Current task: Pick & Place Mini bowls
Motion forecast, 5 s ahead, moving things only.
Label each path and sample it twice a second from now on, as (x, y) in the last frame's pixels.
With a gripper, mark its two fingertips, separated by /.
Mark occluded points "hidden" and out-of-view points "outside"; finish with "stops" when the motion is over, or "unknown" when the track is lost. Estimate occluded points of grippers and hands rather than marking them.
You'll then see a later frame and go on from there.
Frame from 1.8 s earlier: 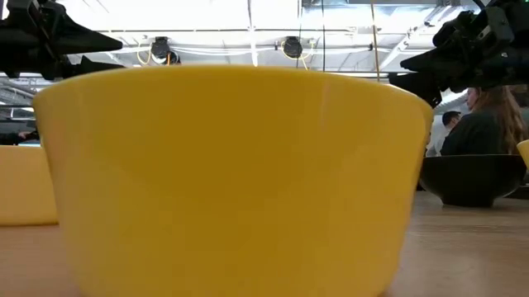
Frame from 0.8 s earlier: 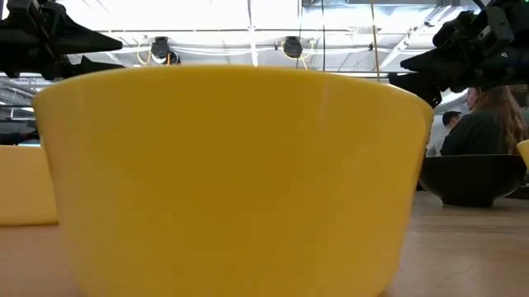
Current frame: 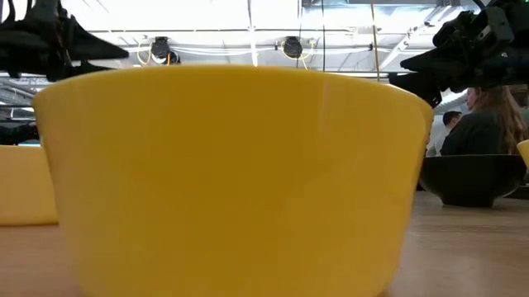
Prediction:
robot's left gripper: (129, 71)/(128, 52) (144, 67)/(148, 55) (177, 108)/(177, 100) (172, 164)/(164, 167) (171, 182)/(168, 184) (226, 123)/(226, 123) (225, 69)/(225, 69) (149, 106)/(149, 106) (147, 120)/(148, 121) (150, 121)/(153, 122) (147, 120)/(156, 123)

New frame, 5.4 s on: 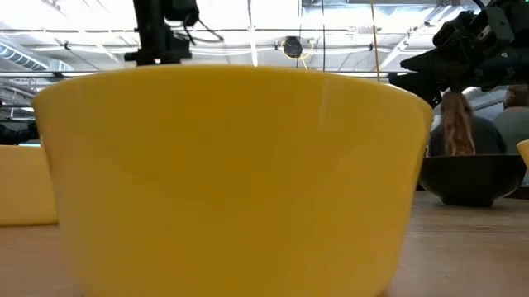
robot's left gripper: (160, 94)/(170, 94) (155, 87)/(161, 79) (22, 144)/(28, 142) (33, 179)/(40, 179) (51, 176)/(51, 176) (178, 67)/(178, 67) (174, 79)/(174, 79) (167, 90)/(167, 90) (160, 99)/(160, 99) (161, 98)/(163, 98) (175, 83)/(180, 81)

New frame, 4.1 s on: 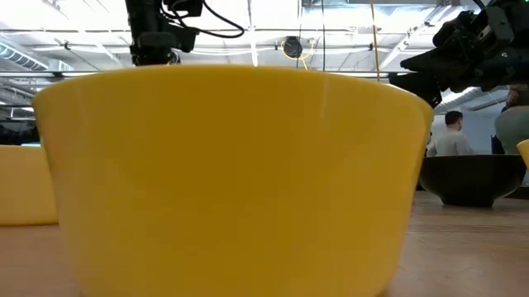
robot's left gripper: (162, 98)/(162, 98) (161, 98)/(164, 98) (189, 74)/(195, 70) (241, 94)/(240, 87) (257, 136)/(239, 142) (268, 170)/(251, 183) (268, 162)/(267, 163) (286, 67)/(286, 67) (228, 70)/(228, 70) (222, 103)/(223, 103) (217, 110)/(217, 110)

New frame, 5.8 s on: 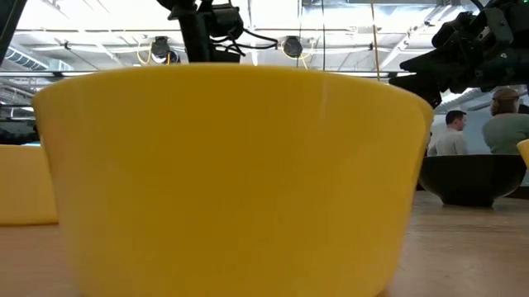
yellow mini bowl: (18, 186) (18, 186) (18, 186) (18, 186) (18, 186) (18, 186) (18, 186) (42, 183) (73, 181) hidden (150, 49)
robot's left gripper: (215, 110)/(215, 111) (215, 110)/(215, 111) (215, 110)/(217, 111) (217, 96)/(219, 97) (215, 68)/(217, 62) (143, 56)/(130, 41) (34, 110)/outside (27, 175)/outside (88, 173)/(87, 173) (201, 85)/(201, 84) (161, 44)/(161, 44)

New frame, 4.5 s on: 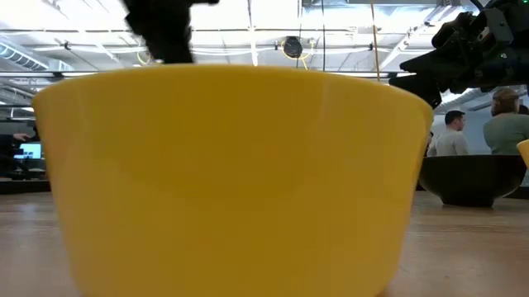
yellow mini bowl: hidden (150, 49) (113, 59) hidden hidden hidden hidden hidden hidden hidden hidden
robot's left gripper: (201, 85)/(201, 84) (161, 44)/(161, 44) (130, 59)/(130, 60) (147, 97)/(147, 97) (142, 106)/(143, 107) (146, 100)/(153, 102) (180, 68)/(188, 60) (131, 43)/(141, 21) outside outside outside

